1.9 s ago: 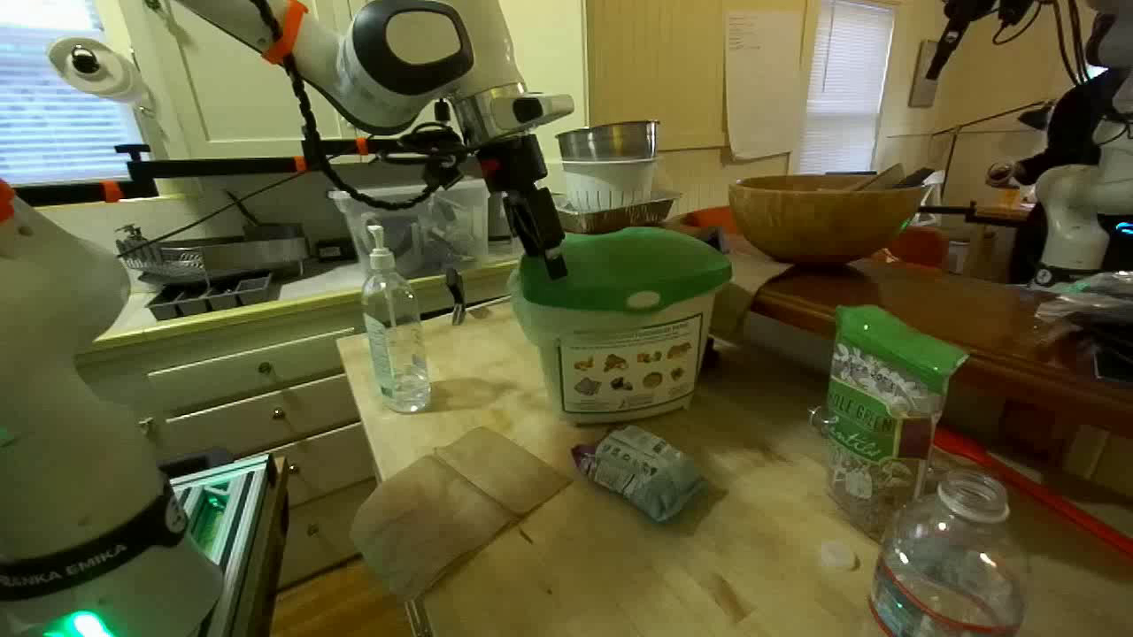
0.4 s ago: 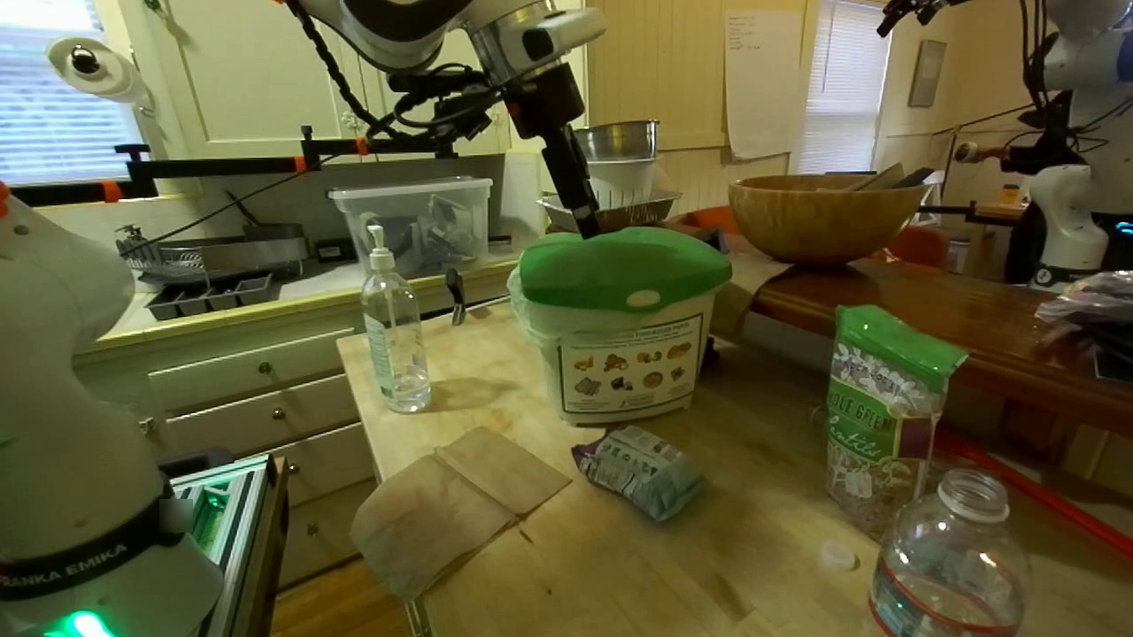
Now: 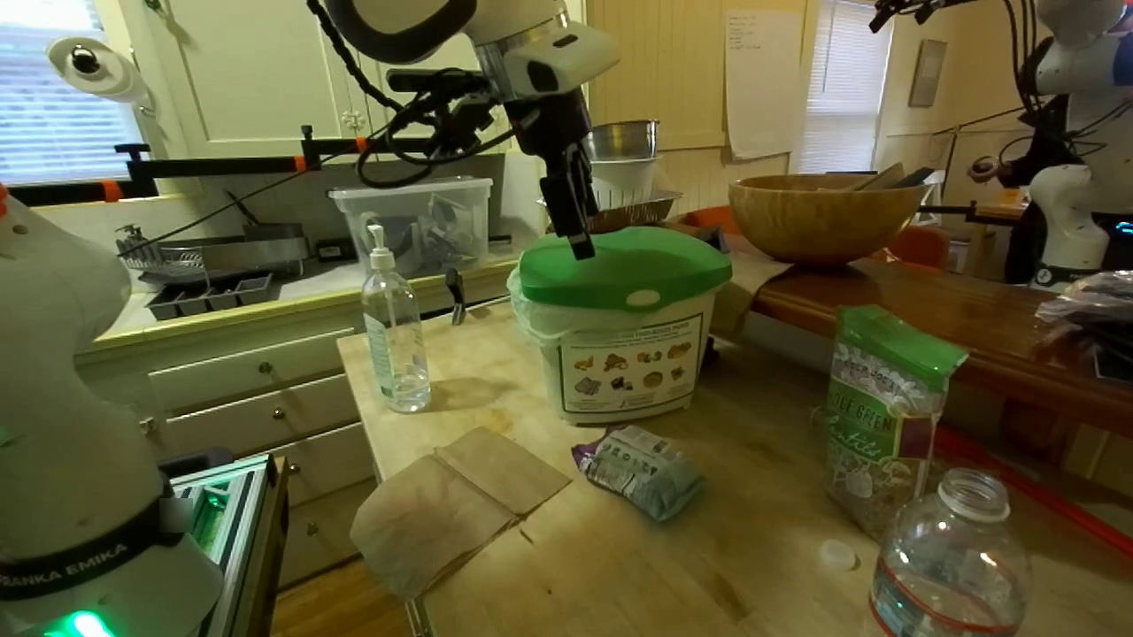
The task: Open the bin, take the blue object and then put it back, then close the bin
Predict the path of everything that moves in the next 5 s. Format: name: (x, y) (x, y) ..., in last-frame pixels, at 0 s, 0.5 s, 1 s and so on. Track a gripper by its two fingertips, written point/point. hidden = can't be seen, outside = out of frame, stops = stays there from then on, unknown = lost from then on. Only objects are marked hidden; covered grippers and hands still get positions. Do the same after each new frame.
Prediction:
gripper: (587, 257)/(590, 219) (582, 280)/(580, 229) (571, 308)/(563, 249) (571, 307)/(563, 247) (576, 294)/(578, 224) (561, 308)/(571, 236) (567, 310)/(571, 236) (576, 313)/(575, 240) (586, 313)/(583, 241) (595, 309)/(592, 237) (603, 302)/(599, 230)

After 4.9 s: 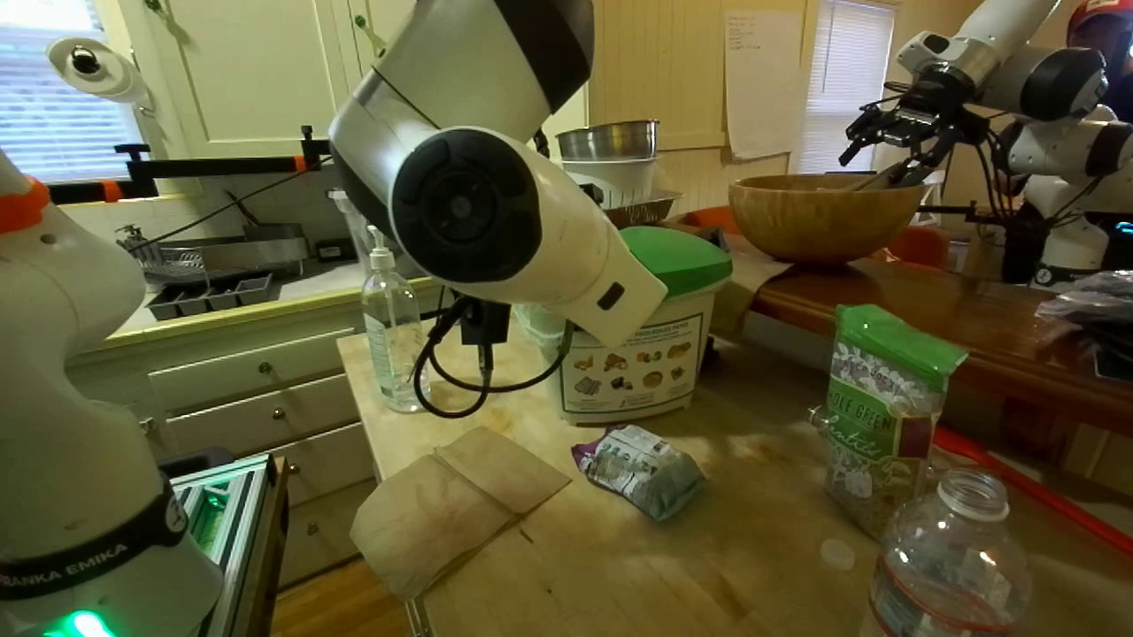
green bin lid: (623, 264) (625, 244) (621, 216) (617, 188) (609, 171) (603, 164) stops
flat beige box: (857, 191) (856, 191) (845, 191) (832, 189) (826, 154) hidden hidden hidden hidden hidden hidden
flat white printed box: (885, 195) (885, 195) (883, 195) (882, 193) (882, 173) stops
gripper: (602, 305)/(597, 232) (618, 272)/(607, 199) (628, 219)/(608, 149) (625, 171)/(598, 108) (621, 137)/(588, 80) (621, 117)/(585, 64) (618, 115)/(582, 64) (613, 111)/(576, 63) (615, 110)/(578, 62) (623, 107)/(584, 59) (630, 78)/(586, 29)

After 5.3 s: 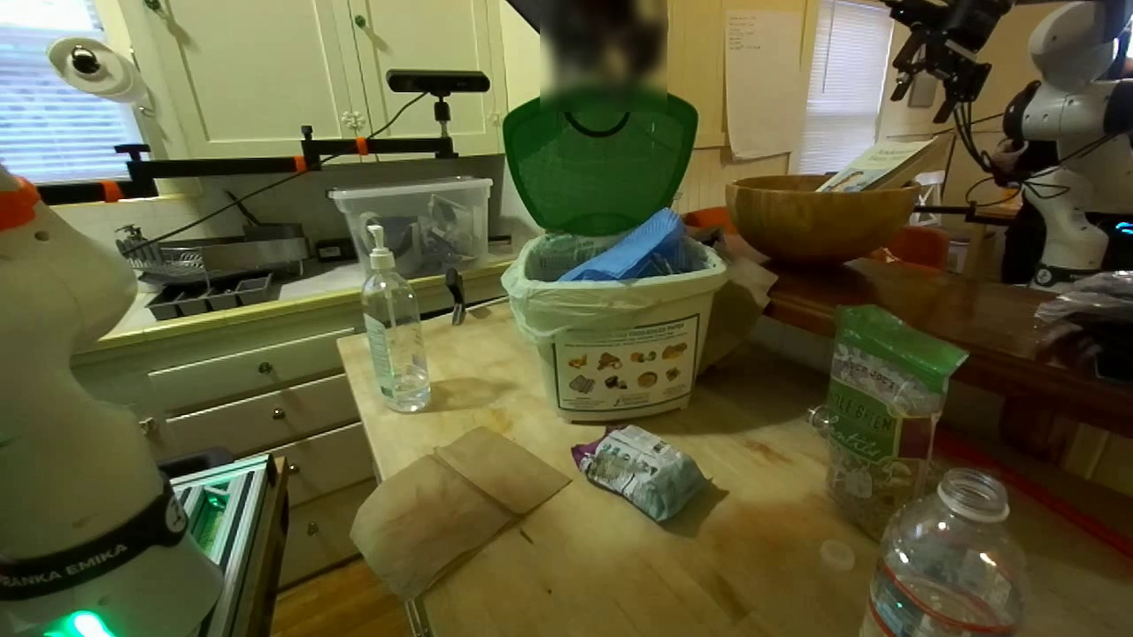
blue striped cloth: (627, 258) (627, 258) (627, 258) (627, 258) (627, 262) (625, 265) (618, 265) (613, 256) (607, 239) (591, 227) (579, 235)
flat white printed box: (878, 168) (878, 168) (878, 168) (878, 168) (876, 168) (870, 160) (848, 101) (863, 69) (880, 78) (921, 121) (924, 131)
gripper: (632, 79)/(585, 33) (626, 124)/(576, 85) (637, 203)/(584, 171) (635, 242)/(581, 216) (651, 250)/(594, 232) (648, 261)/(594, 243) (628, 271)/(601, 261) (603, 249)/(601, 249) (590, 201)/(588, 201) (578, 186)/(577, 185) (569, 203)/(568, 203)

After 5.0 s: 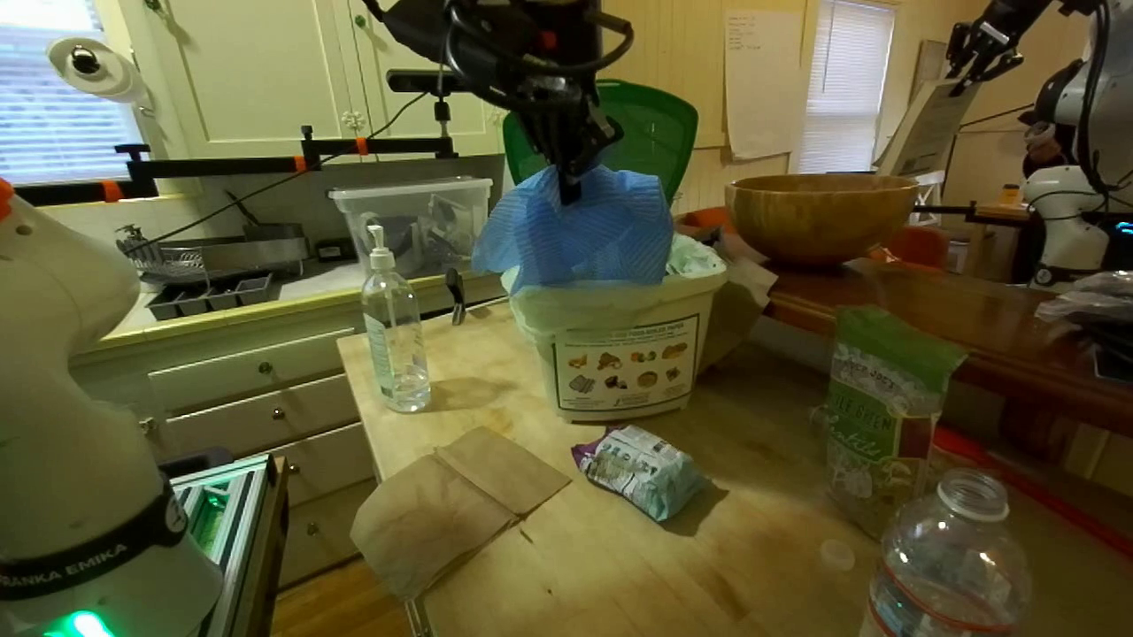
blue striped cloth: (579, 235) (556, 277) (521, 332) (500, 358) (498, 370) (524, 369) (596, 353) (622, 355) (606, 371) (614, 446) (642, 496)
flat white printed box: (924, 131) (893, 143) (873, 164) hidden hidden hidden hidden hidden hidden hidden hidden
gripper: (569, 203)/(568, 203) (564, 228)/(562, 227) (551, 266)/(549, 265) (541, 287)/(540, 285) (536, 294)/(535, 293) (538, 290)/(537, 289) (605, 286)/(605, 285) (630, 282)/(629, 281) (605, 315)/(605, 314) (598, 352)/(588, 322) (601, 374)/(578, 304)

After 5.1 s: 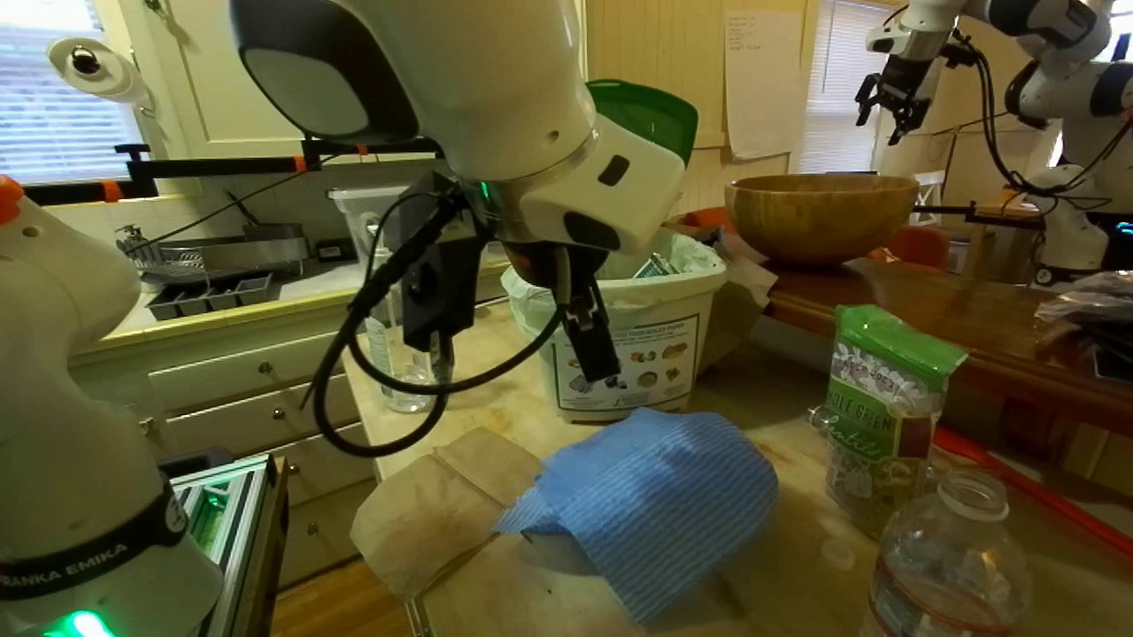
blue striped cloth: (646, 503) (646, 503) (646, 503) (646, 503) (646, 505) (647, 508) (648, 508) (648, 508) (652, 509) (666, 512) (694, 482)
gripper: (602, 374)/(577, 303) (596, 378)/(577, 310) (595, 378)/(578, 312) (628, 422)/(620, 353) (623, 453)/(627, 385) (621, 477)/(629, 409) (630, 480)/(638, 415) (630, 492)/(632, 429) (634, 488)/(631, 459) (647, 476)/(645, 463) (669, 451)/(667, 438)

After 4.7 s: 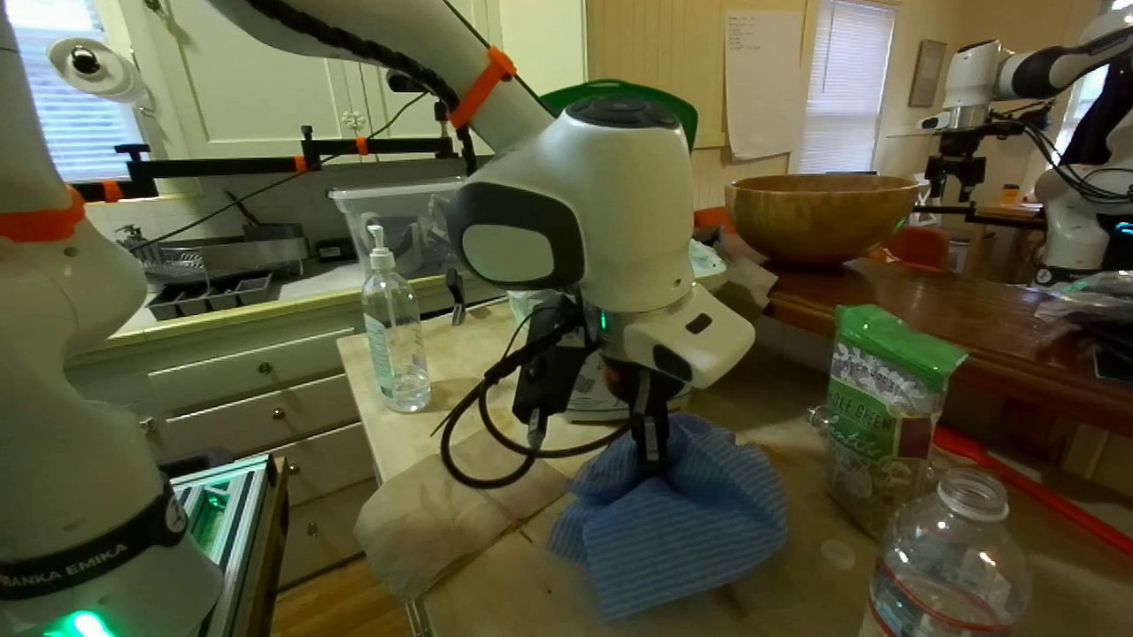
blue striped cloth: (671, 513) (706, 467) (724, 368) (711, 264) (684, 191) (637, 215) (627, 253) (622, 265) (622, 261) stops
gripper: (652, 473)/(651, 461) (678, 429)/(675, 416) (690, 335)/(685, 324) (707, 219)/(700, 211) (649, 166)/(642, 158) (601, 199)/(595, 191) (594, 256)/(588, 247) (588, 285)/(575, 271) (615, 284)/(578, 253) (623, 257)/(581, 224) (631, 224)/(588, 191)

